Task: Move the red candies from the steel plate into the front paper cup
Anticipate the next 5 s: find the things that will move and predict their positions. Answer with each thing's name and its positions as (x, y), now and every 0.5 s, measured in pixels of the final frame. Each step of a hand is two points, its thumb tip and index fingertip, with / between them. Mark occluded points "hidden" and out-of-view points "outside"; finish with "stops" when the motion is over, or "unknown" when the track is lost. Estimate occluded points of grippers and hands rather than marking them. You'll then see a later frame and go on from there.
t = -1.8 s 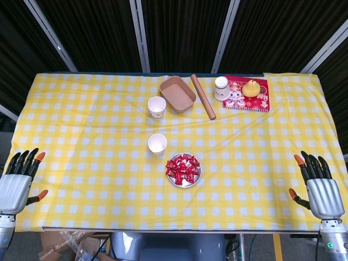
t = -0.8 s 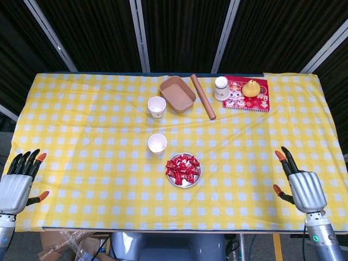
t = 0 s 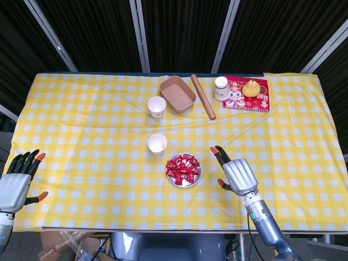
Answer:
red wrapped candy: (182, 165) (182, 165) (182, 165) (182, 165) (182, 165) (182, 166) (182, 169) (182, 171) (181, 170) (179, 164) (169, 153)
right robot hand: (218, 179)/(210, 147) (196, 173)/(187, 146) (186, 183)/(180, 153) (180, 184)/(175, 154) (179, 183)/(176, 156) (180, 182)/(179, 159) (181, 180)/(180, 163) (182, 177)/(181, 168) (180, 175)/(179, 167) (177, 168)/(176, 161) (167, 157)/(166, 149)

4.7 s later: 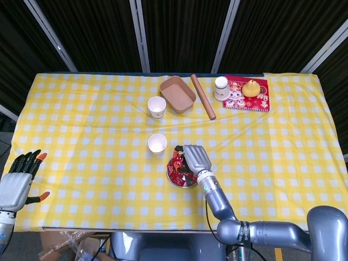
red wrapped candy: (177, 160) (164, 148) (156, 140) (156, 141) (157, 143) (156, 150) stops
right robot hand: (175, 164)/(175, 157) (162, 152)/(161, 144) (154, 144)/(153, 135) (154, 146)/(153, 137) (154, 145)/(151, 132) (152, 147)/(150, 128) (158, 149)/(154, 126) (180, 160)/(175, 134) (187, 169)/(182, 143) (194, 176)/(190, 151) (192, 180)/(189, 155)

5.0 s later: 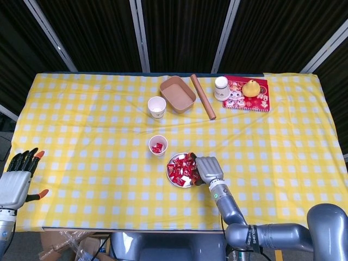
red wrapped candy: (192, 168) (191, 169) (189, 170) (186, 168) (181, 157) (167, 146) (162, 141) (159, 144) stops
red wrapped candy: (188, 159) (186, 163) (184, 165) (184, 166) (184, 165) (184, 165) hidden hidden hidden hidden hidden
right robot hand: (192, 180)/(189, 155) (192, 181)/(190, 159) (191, 178)/(189, 165) (187, 173)/(186, 164) (181, 161)/(179, 153) (168, 151)/(166, 142) (163, 145)/(162, 138) (160, 148)/(158, 140) (160, 150)/(156, 138) (168, 161)/(163, 142) (179, 172)/(174, 149)

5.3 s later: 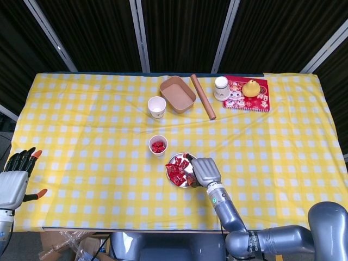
red wrapped candy: (178, 162) (178, 162) (178, 165) (180, 168) (180, 170) (179, 166) (175, 159) (164, 146) (160, 143) stops
right robot hand: (188, 179)/(184, 156) (185, 182)/(182, 160) (179, 182)/(176, 160) (180, 179)/(178, 165) (180, 174)/(180, 168) (178, 170)/(177, 163) (173, 163)/(173, 155) (163, 150)/(163, 142) (160, 146)/(159, 138) (160, 147)/(157, 138) (169, 158)/(165, 144)

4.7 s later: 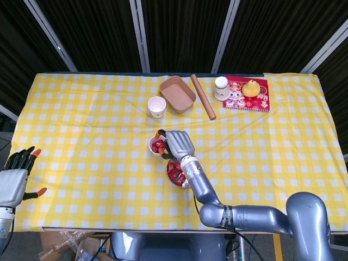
red wrapped candy: hidden (186, 166) (186, 166) (186, 166) (189, 165) (185, 165) (184, 165) (184, 173) (183, 170) (177, 158) (170, 147)
right robot hand: (160, 148)/(156, 138) (176, 164)/(172, 148) (186, 172)/(183, 154) (190, 175)/(187, 157) (191, 175)/(189, 160) (188, 176)/(185, 161) (186, 176)/(182, 158) (186, 177)/(185, 169) (184, 173)/(183, 167) (179, 161)/(178, 154) (171, 152)/(171, 143)

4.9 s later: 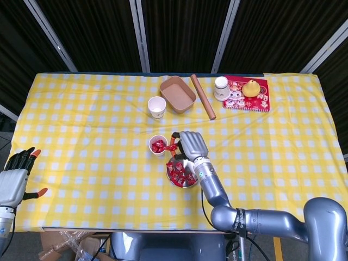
red wrapped candy: (171, 147) (165, 146) (160, 146) stops
red wrapped candy: (190, 179) hidden hidden hidden hidden hidden (190, 178) (190, 178) (191, 178) (189, 178) (185, 173)
right robot hand: (172, 152)/(172, 143) (166, 151)/(165, 142) (162, 150)/(160, 139) (161, 151)/(158, 135) (169, 163)/(165, 145) (183, 178)/(178, 161) (188, 183)/(184, 167) (189, 184)/(186, 170) (190, 184)/(187, 172) (188, 182)/(187, 175) (185, 177)/(184, 170)

